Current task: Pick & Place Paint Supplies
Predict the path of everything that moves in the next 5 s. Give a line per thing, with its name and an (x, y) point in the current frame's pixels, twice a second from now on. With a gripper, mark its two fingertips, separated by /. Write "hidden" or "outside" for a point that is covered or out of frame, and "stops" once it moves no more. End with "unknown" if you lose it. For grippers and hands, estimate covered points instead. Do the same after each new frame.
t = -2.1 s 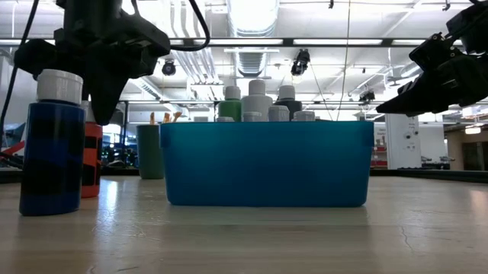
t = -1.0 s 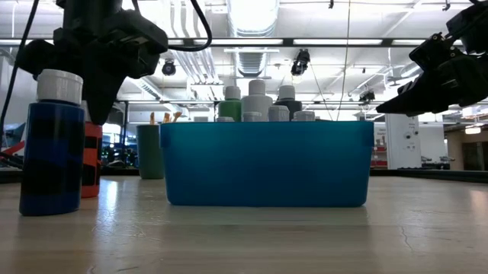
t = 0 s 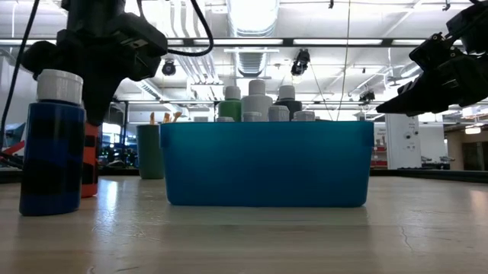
red paint bottle with black stripes: (82, 149) (109, 113) (156, 63) (184, 76) (208, 106) (216, 130) (218, 140) (221, 148) (221, 151) stops
robot's left gripper: (80, 127)/(93, 125) (106, 97)/(118, 94) (148, 51)/(159, 44) (181, 54)/(191, 46) (205, 85)/(215, 78) (210, 111)/(220, 107) (214, 121)/(224, 119) (217, 124)/(227, 122) (215, 129)/(225, 127) (213, 129)/(229, 124) (208, 115)/(225, 110)

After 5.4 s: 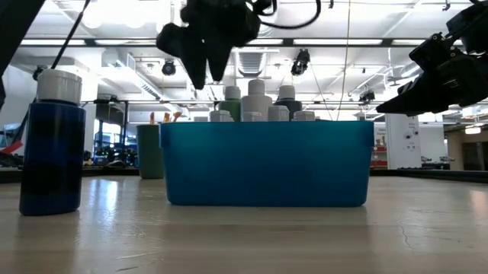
robot's left gripper: (197, 89)/(214, 80) (171, 62)/(185, 51) (120, 26)/(132, 9) outside (40, 30)/(46, 6) (53, 53)/(79, 41) (52, 84)/(77, 75) (54, 101)/(79, 93) (52, 117)/(75, 110) (49, 109)/(70, 101) (59, 109)/(75, 103)

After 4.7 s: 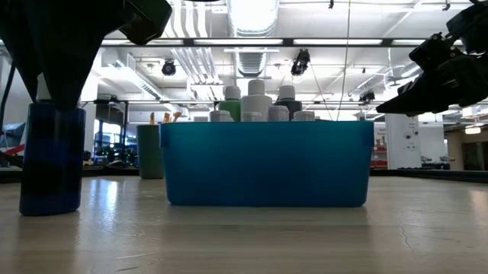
dark blue paint bottle: (54, 143) (59, 143) (66, 127) (105, 101) (170, 78) (224, 68) (215, 122) (219, 140) (219, 149) stops
robot's left gripper: (50, 109)/(69, 102) (62, 108)/(75, 103) (65, 106)/(76, 102) (89, 54)/(103, 43) (151, 10)/outside (211, 44)/(224, 32) (207, 99)/(218, 95) (214, 109)/(225, 106) (210, 124)/(221, 121) (211, 124)/(232, 118) (209, 92)/(232, 85)

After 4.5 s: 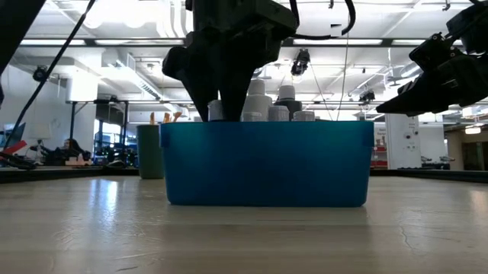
robot's left gripper: (211, 124)/(232, 118) (209, 88)/(232, 79) outside outside outside outside (94, 52)/(94, 52) (100, 71)/(99, 71) stops
robot's right gripper: (376, 123)/(376, 123) (376, 122)/(376, 122) (376, 123)/(376, 123) (376, 122)/(376, 122) (376, 123)/(376, 123) (376, 122)/(376, 122) (376, 122)/(376, 122) (376, 122)/(376, 122) (376, 122)/(376, 122) (374, 118)/(374, 118) (382, 84)/(382, 84)

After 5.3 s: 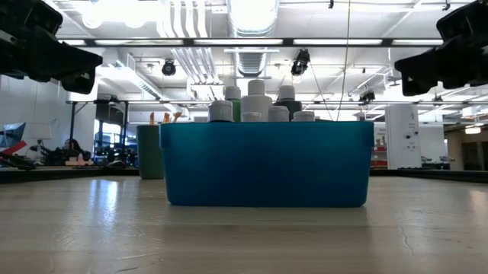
robot's right gripper: (395, 78)/(395, 78) (394, 82)/(394, 82) (394, 82)/(394, 82) (394, 82)/(394, 82) (394, 82)/(394, 82) (394, 82)/(394, 82) (394, 82)/(394, 82) (386, 83)/(386, 83) stops

